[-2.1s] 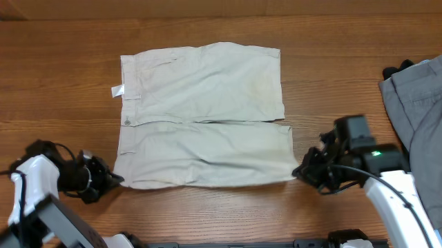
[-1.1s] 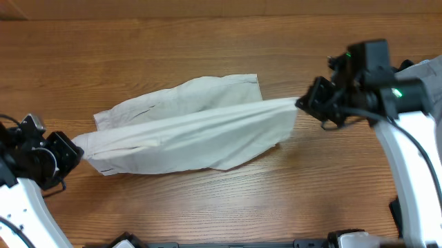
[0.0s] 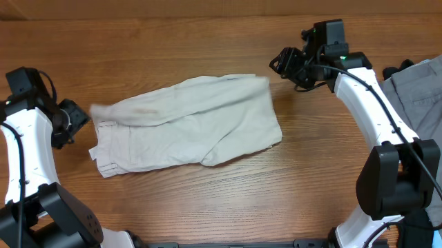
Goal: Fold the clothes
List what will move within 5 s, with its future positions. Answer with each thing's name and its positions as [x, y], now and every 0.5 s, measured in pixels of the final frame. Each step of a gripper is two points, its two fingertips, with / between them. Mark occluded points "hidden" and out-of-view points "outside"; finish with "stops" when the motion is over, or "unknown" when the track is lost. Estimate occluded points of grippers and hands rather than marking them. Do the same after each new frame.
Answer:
beige shorts: [189, 124] [187, 124] [187, 124] [187, 124] [187, 124] [187, 125] [197, 126] [206, 127] [206, 127] [204, 128] [186, 131]
robot's left gripper: [67, 138]/[84, 121] [93, 111]/[95, 110] [123, 114]/[127, 113] [123, 111]/[126, 110] [118, 124]/[127, 122] [117, 124]/[128, 122] [116, 125]/[128, 122] [102, 118]/[124, 111] [116, 103]/[132, 103] [127, 110]/[131, 110] [98, 126]/[98, 125]
robot's right gripper: [272, 65]/[288, 73] [305, 81]/[314, 87] [270, 117]/[277, 119] [270, 136]/[272, 136] [276, 136]/[290, 141] [271, 139]/[271, 139] [294, 131]/[294, 131] [297, 131]/[313, 137] [264, 130]/[277, 131] [262, 141]/[273, 143] [264, 143]/[269, 145]

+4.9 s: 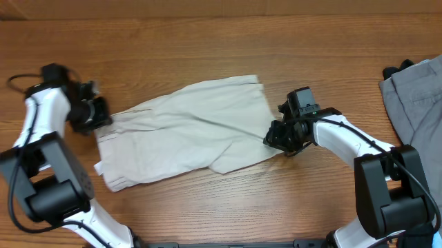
robot's left gripper: [109, 122]/[110, 121] [92, 129]/[102, 121] [91, 126]/[104, 117] [122, 155]/[136, 147] [131, 178]/[144, 169] [130, 178]/[144, 169] [127, 177]/[141, 169] [127, 170]/[140, 162] [108, 131]/[124, 124] [112, 138]/[112, 138] [110, 139]/[110, 139]
robot's right gripper: [265, 143]/[271, 144] [262, 143]/[272, 146] [255, 96]/[268, 97] [243, 100]/[255, 101] [237, 94]/[251, 96] [241, 101]/[241, 101] [257, 72]/[272, 77] [268, 87]/[292, 92] [279, 124]/[295, 130] [286, 136]/[286, 136] [290, 133]/[300, 138]

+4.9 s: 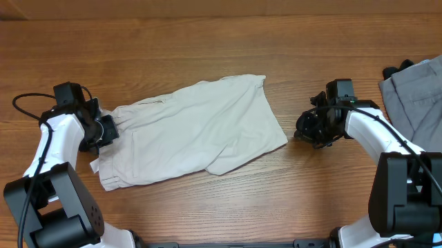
beige shorts: [194, 131] [195, 131] [201, 131] [208, 132] [208, 132] [208, 132] [209, 132] stops
robot's left gripper: [110, 139]/[110, 139] [110, 139]/[110, 139] [109, 139]/[110, 138] [114, 141]/[115, 140] [136, 107]/[141, 107] [175, 138]/[175, 138] [122, 142]/[123, 142] [126, 108]/[135, 107] [156, 118]/[168, 119] [157, 122]/[169, 123] [150, 114]/[167, 116]
robot's right gripper: [295, 135]/[296, 135] [276, 137]/[286, 140] [300, 137]/[301, 137] [307, 137]/[322, 144] [275, 121]/[275, 121] [261, 148]/[261, 148] [269, 149]/[269, 149] [273, 144]/[273, 144] [252, 116]/[265, 118] [250, 91]/[251, 92] [263, 117]/[281, 123]

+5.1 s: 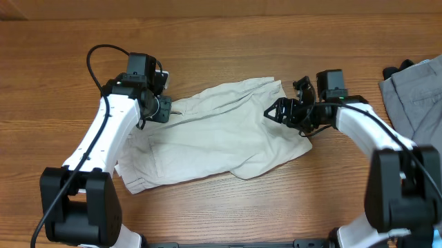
robot's left gripper: [152, 111]/[164, 112] [158, 120]/[158, 120] [156, 112]/[157, 113] [155, 117]/[155, 117] [129, 114]/[130, 114] [95, 118]/[121, 108] [103, 163]/[118, 142] [123, 157]/[135, 140] [136, 160]/[148, 144] [134, 165]/[148, 143] [110, 181]/[126, 156]
robot's right gripper: [265, 115]/[283, 120] [283, 132]/[291, 134] [291, 143]/[291, 143] [294, 148]/[294, 148] [294, 149]/[294, 149] [281, 133]/[296, 138] [270, 137]/[287, 139] [269, 137]/[286, 139] stops

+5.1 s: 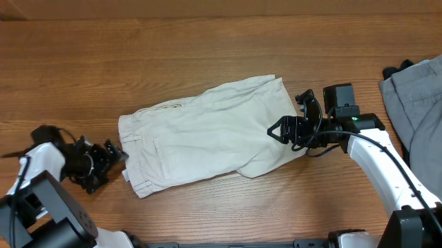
beige shorts: [213, 134] [216, 135] [220, 135] [223, 135] [165, 114] [181, 109] [188, 109] [188, 110] [188, 110] [188, 110] [193, 111]
robot's left gripper: [110, 181]/[130, 157] [116, 166]/[139, 148] [146, 165]/[161, 148] [156, 163]/[157, 163] [95, 103]/[96, 102] [164, 90]/[165, 90] [194, 104]/[206, 100] [152, 91]/[171, 82] [134, 95]/[145, 92] [142, 114]/[157, 110] [154, 132]/[166, 129]
robot's right gripper: [268, 133]/[285, 135] [268, 132]/[285, 135] [268, 133]/[286, 135] [268, 132]/[285, 134] [268, 132]/[285, 135] [268, 131]/[285, 134] [268, 132]/[285, 134] [262, 131]/[276, 130] [207, 113]/[212, 110] [226, 121]/[230, 124] [229, 93]/[232, 93]

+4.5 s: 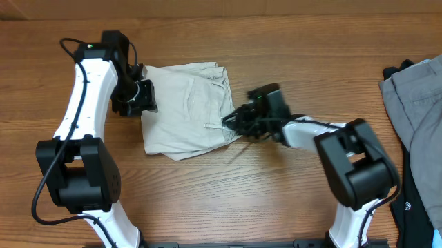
beige shorts: [188, 110] [193, 111] [199, 112] [203, 113] [205, 116] [207, 118] [187, 118] [133, 116] [96, 110] [83, 96] [77, 84]
robot's left gripper: [142, 114]/[157, 110] [154, 132]/[166, 129] [163, 136]/[174, 133] [131, 130]/[157, 114] [152, 132]/[173, 120] [186, 122]/[193, 119] [159, 101]/[160, 101] [80, 108]/[81, 107] [91, 126]/[91, 124] [76, 113]/[76, 112] [75, 102]/[71, 94]
robot's right gripper: [226, 121]/[230, 124] [229, 93]/[232, 93] [214, 110]/[219, 112] [233, 117]/[236, 120] [234, 121]/[237, 123] [233, 122]/[237, 125] [246, 119]/[251, 121] [259, 116]/[264, 117] [259, 112]/[263, 112] [259, 116]/[264, 117] [260, 121]/[265, 122]

